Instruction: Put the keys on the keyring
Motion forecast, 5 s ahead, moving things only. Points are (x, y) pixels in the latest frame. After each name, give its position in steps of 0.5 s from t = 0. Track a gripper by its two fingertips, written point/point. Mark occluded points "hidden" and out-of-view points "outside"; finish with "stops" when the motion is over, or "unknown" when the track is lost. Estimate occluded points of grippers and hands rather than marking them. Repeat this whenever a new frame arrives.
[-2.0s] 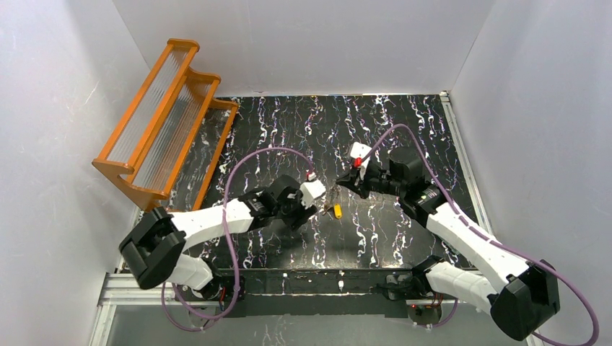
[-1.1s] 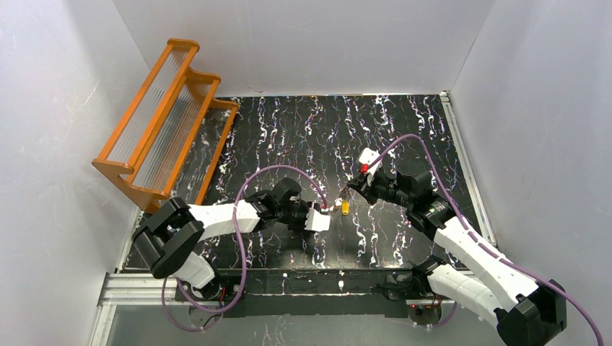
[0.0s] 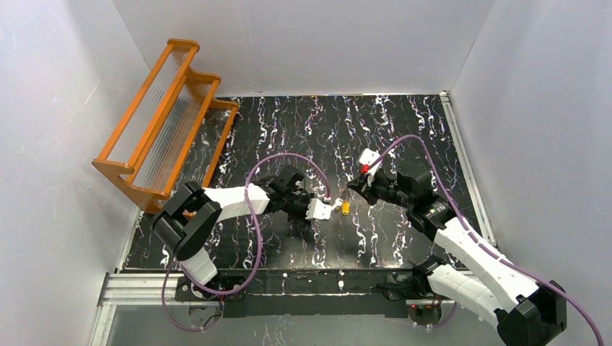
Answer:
second key with yellow tag: hidden hidden (291, 212) (285, 223) (286, 222) (287, 222) (286, 224) hidden (286, 223) (287, 219) hidden
metal keyring: (346, 190) (343, 194) (330, 202) stops
robot's left gripper: (312, 216)/(312, 218) (305, 204)/(305, 205) (301, 205)/(301, 207) (292, 212)/(294, 216) (289, 207)/(293, 211) (292, 206)/(294, 211) (288, 220)/(287, 226) (291, 218)/(289, 224) (292, 217)/(291, 220) (291, 213)/(291, 215) (296, 191)/(296, 193)
robot's right gripper: (347, 183)/(347, 183) (343, 188)/(343, 188) (331, 196)/(331, 196) (330, 197)/(330, 197) (330, 197)/(330, 197) (331, 197)/(331, 197) (331, 196)/(331, 196) (331, 196)/(331, 196) (332, 195)/(332, 195) (332, 195)/(332, 195) (325, 200)/(325, 200)

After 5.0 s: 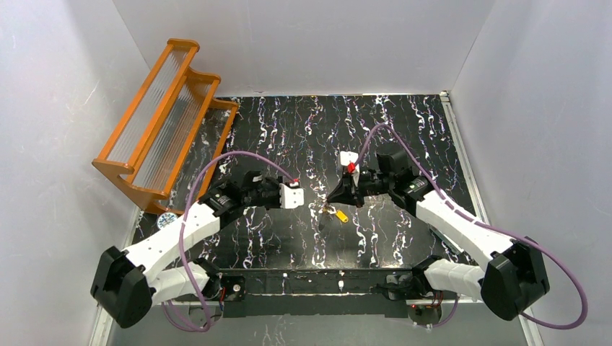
key with yellow tag: (338, 214) (333, 217) (327, 220) (326, 221) (325, 221) (323, 221) (321, 222) (321, 219) (321, 218) stops
metal keyring: (326, 204) (320, 207) (314, 211) (314, 211) (314, 210) (315, 211) (316, 211) (316, 205) (315, 198) stops
robot's left gripper: (295, 192)/(295, 194) (301, 195)/(301, 197) (308, 208)/(308, 210) (310, 209)/(309, 211) (305, 211)/(305, 213) (304, 211)/(304, 212) (300, 208)/(300, 210) (302, 208)/(302, 210) (314, 199)/(314, 200) (306, 200)/(307, 201) (303, 201)/(303, 203)
robot's right gripper: (326, 199)/(326, 199) (317, 206)/(317, 206) (314, 208)/(314, 208) (314, 208)/(314, 208) (314, 207)/(314, 207) (315, 207)/(315, 207) (318, 209)/(318, 209) (318, 199)/(318, 199) (315, 194)/(315, 194) stops

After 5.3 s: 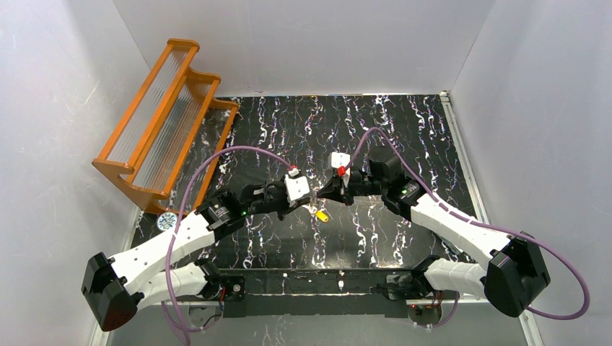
second key with yellow tag: (314, 203) (314, 203) (315, 203) (314, 202) (315, 202) (314, 203) (312, 206) (311, 208) (310, 211) stops

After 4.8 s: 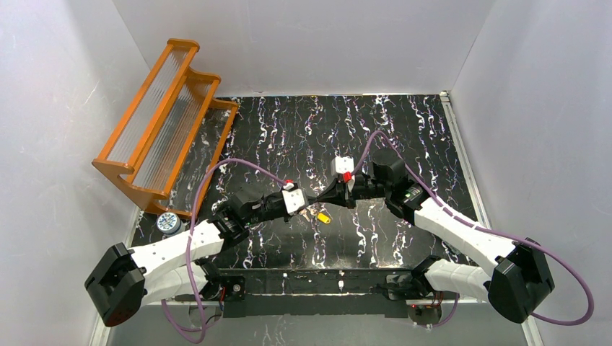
second key with yellow tag: (307, 213) (305, 213) (303, 212) (305, 212) (305, 211) (302, 211) (299, 211) (298, 212) (302, 218) (300, 200) (301, 201)
robot's left gripper: (317, 199)/(317, 201) (316, 196)/(316, 198) (315, 199)/(316, 200) (315, 199)/(316, 201) (295, 181)/(308, 198) (294, 200)/(307, 207) (299, 201)/(306, 206) (303, 203)/(307, 207) (302, 211)/(303, 212) (297, 192)/(298, 193) (298, 191)/(299, 193)

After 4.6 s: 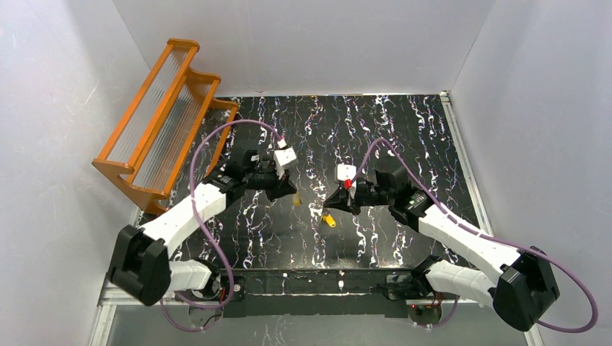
second key with yellow tag: (296, 198) (303, 202) (314, 219) stops
robot's left gripper: (296, 190)/(297, 191) (302, 197)/(302, 198) (314, 213)/(314, 214) (315, 208)/(315, 209) (316, 204)/(317, 205) (315, 202)/(315, 203) (313, 204)/(313, 205) (304, 199)/(308, 212) (310, 195)/(313, 205) (315, 200)/(316, 209) (316, 201)/(317, 209)

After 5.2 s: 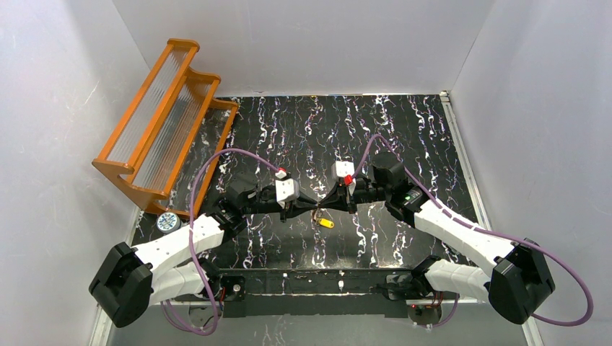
key with yellow tag: (324, 222) (323, 220) (312, 212) (306, 207) (307, 208) (309, 208) (310, 210) (312, 212) stops
second key with yellow tag: (315, 216) (314, 212) (303, 204) (293, 199) (297, 202) (298, 203) (300, 207) (304, 212) stops
metal keyring: (317, 207) (316, 201) (307, 194) (302, 190) (304, 193) (305, 195) (306, 197) (308, 201) (309, 203) (308, 201) (306, 198)
robot's left gripper: (317, 203)/(318, 206) (316, 194)/(316, 196) (303, 187)/(303, 189) (300, 189)/(300, 191) (304, 191)/(304, 192) (304, 193)/(304, 194) (301, 191)/(302, 202) (299, 196)/(301, 205) (308, 198)/(309, 203) (309, 199)/(310, 203) (307, 196)/(308, 198)
robot's right gripper: (318, 205)/(318, 205) (318, 208)/(318, 195) (314, 200)/(317, 182) (307, 191)/(308, 183) (304, 192)/(304, 190) (304, 193)/(304, 190) (305, 194)/(305, 194) (309, 198)/(309, 198) (310, 201)/(310, 201) (310, 201)/(310, 201) (310, 204)/(310, 195)

